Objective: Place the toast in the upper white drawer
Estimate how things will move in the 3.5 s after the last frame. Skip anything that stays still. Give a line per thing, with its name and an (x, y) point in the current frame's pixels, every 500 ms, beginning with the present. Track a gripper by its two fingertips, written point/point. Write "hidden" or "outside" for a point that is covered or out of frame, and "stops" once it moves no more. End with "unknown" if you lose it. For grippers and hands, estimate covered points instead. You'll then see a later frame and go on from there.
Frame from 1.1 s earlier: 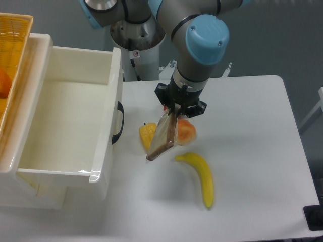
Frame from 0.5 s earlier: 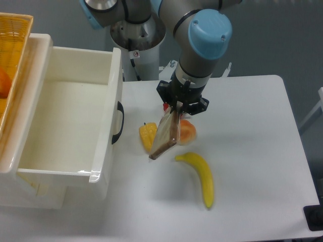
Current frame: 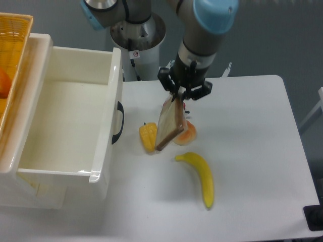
plastic-wrapped toast slice: (171, 123) (165, 92) (140, 74) (112, 75) (94, 92) (88, 115) (74, 121) (74, 121)
gripper: (184, 105)/(176, 102) (175, 74)/(166, 72) (150, 50)/(141, 47) (125, 52)/(115, 49) (108, 67)/(98, 63) (107, 79)/(83, 69) (114, 81)/(79, 67) (148, 84)/(113, 74)

